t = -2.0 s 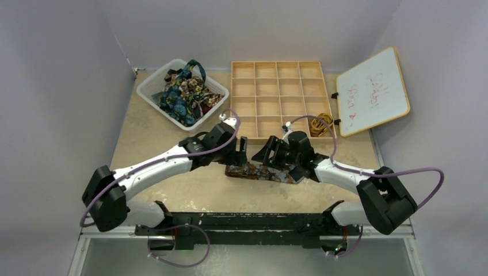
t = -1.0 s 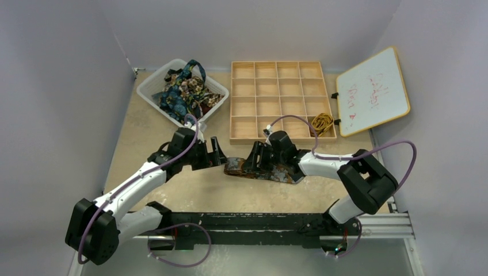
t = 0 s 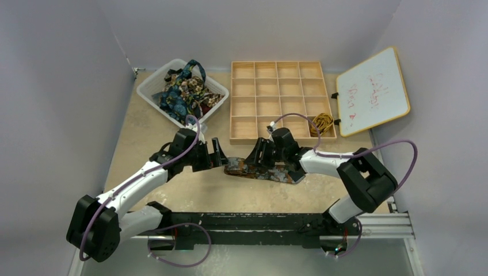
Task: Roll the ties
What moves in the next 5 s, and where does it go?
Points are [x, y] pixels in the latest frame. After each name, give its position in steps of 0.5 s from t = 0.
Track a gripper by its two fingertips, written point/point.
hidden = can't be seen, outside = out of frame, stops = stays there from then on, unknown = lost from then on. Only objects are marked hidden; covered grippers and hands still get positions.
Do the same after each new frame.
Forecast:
brown floral patterned tie: [262, 170] [264, 170] [262, 170] [262, 171] [261, 171] [259, 173] [259, 173] [258, 173] [257, 172] [254, 168] [253, 166]
robot's left gripper: [212, 166]/[229, 162] [214, 168]/[231, 164] [218, 167]/[234, 163] [218, 168]/[234, 163] [222, 166]/[235, 161] [221, 167]/[234, 163] [222, 168]/[234, 164] [223, 168]/[233, 165] [227, 169]/[232, 167] [224, 165]/[229, 163] [222, 163]/[228, 162]
robot's right gripper: [245, 162]/[252, 165] [248, 165]/[252, 166] [247, 162]/[253, 164] [246, 164]/[251, 165] [246, 168]/[249, 169] [245, 167]/[250, 169] [244, 171]/[247, 172] [244, 172]/[246, 173] [243, 172]/[246, 173] [244, 167]/[246, 168] [237, 162]/[237, 162]

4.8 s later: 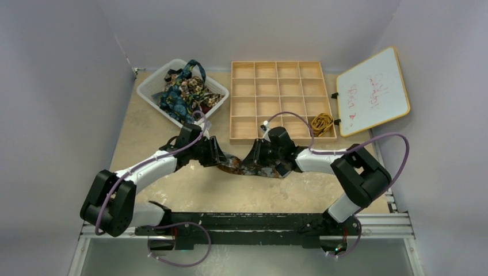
brown floral patterned tie: [253, 166] [252, 166] [251, 166] [250, 165] [248, 164] [248, 162] [251, 161] [254, 160] [265, 159] [275, 158] [278, 157]
robot's left gripper: [223, 162]/[228, 161] [221, 164]/[227, 162] [220, 164]/[227, 163] [219, 163]/[225, 162] [218, 163]/[224, 162] [217, 159]/[223, 158] [219, 155]/[226, 155] [229, 154]/[241, 157] [246, 156]/[262, 160] [256, 154]/[272, 158] [265, 147]/[278, 149]
robot's right gripper: [241, 163]/[243, 164] [238, 164]/[239, 164] [236, 164]/[236, 164] [236, 162]/[236, 162] [234, 167]/[235, 167] [234, 164]/[235, 164] [252, 155]/[252, 155] [264, 156]/[265, 157] [265, 159]/[267, 160] [274, 153]/[277, 155] [281, 146]/[290, 153]

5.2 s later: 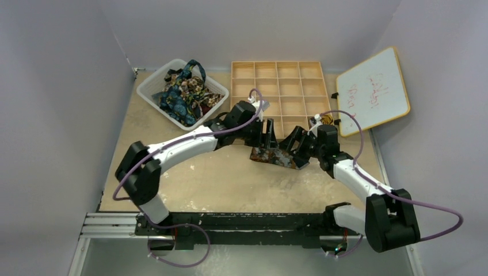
brown floral patterned tie: [278, 157] [278, 157] [277, 157] [277, 157] [276, 158] [273, 159] [261, 162] stops
robot's left gripper: [265, 144]/[278, 146] [239, 141]/[253, 141] [233, 145]/[247, 144] [232, 145]/[247, 144] [232, 150]/[246, 148] [230, 155]/[243, 152] [223, 167]/[235, 163] [225, 169]/[237, 165] [216, 164]/[229, 159] [211, 166]/[225, 161] [209, 168]/[223, 163]
robot's right gripper: [277, 145]/[289, 152] [263, 153]/[276, 157] [260, 148]/[273, 152] [260, 150]/[268, 152] [265, 153]/[267, 154] [261, 158]/[263, 159] [247, 164]/[249, 164] [243, 158]/[250, 161] [248, 138]/[261, 129] [248, 167]/[251, 146] [244, 173]/[244, 153]

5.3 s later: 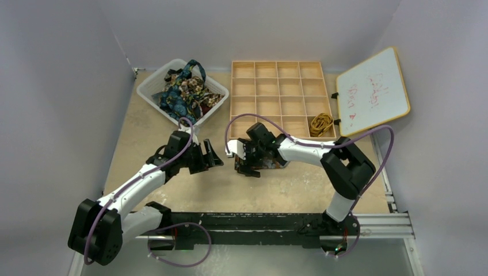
brown floral patterned tie: [262, 161] [262, 161] [255, 172] [250, 178] [250, 178] [250, 178] [247, 178] [243, 175] [241, 173] stops
robot's left gripper: [208, 168]/[222, 163] [208, 167]/[222, 162] [206, 169]/[219, 163] [207, 171]/[221, 165] [211, 174]/[223, 169] [214, 180]/[225, 174] [219, 179]/[228, 174] [220, 182]/[229, 178] [222, 180]/[230, 175] [223, 179]/[230, 173] [220, 176]/[229, 171]
robot's right gripper: [246, 175]/[245, 155] [243, 172]/[242, 160] [232, 190]/[231, 178] [229, 178]/[236, 157] [247, 177]/[259, 180] [242, 176]/[250, 179] [243, 176]/[246, 177] [242, 173]/[244, 173] stops

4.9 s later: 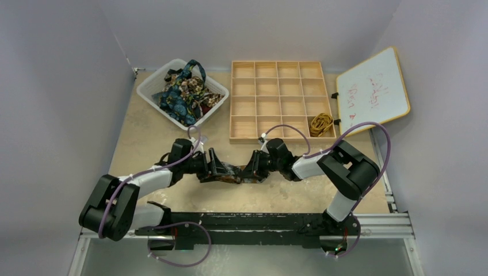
robot's right gripper: [240, 175]/[241, 176] [239, 175]/[241, 176] [239, 175]/[241, 176] [239, 174]/[242, 175] [245, 170]/[248, 171] [245, 172]/[248, 173] [245, 174]/[248, 175] [237, 165]/[242, 167] [234, 172]/[236, 173] stops

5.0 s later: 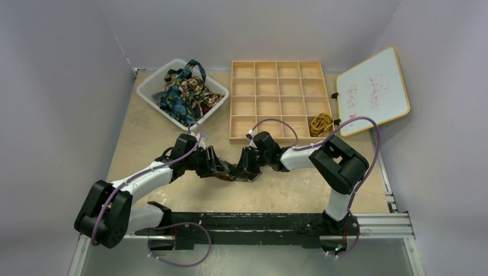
robot's left gripper: [220, 173]/[226, 170] [220, 173]/[225, 171] [220, 173]/[225, 171] [218, 167]/[223, 165] [216, 166]/[222, 164] [217, 165]/[223, 165] [221, 165]/[227, 167] [227, 167]/[240, 172] [241, 167]/[258, 173] [215, 158]/[234, 157] [220, 165]/[233, 162]
robot's right gripper: [233, 175]/[235, 175] [231, 172]/[234, 173] [230, 170]/[233, 171] [236, 166]/[240, 167] [239, 168]/[242, 168] [238, 174]/[241, 174] [238, 178]/[241, 179] [260, 165]/[266, 168] [259, 164]/[266, 169] [252, 158]/[262, 163] [248, 163]/[256, 166]

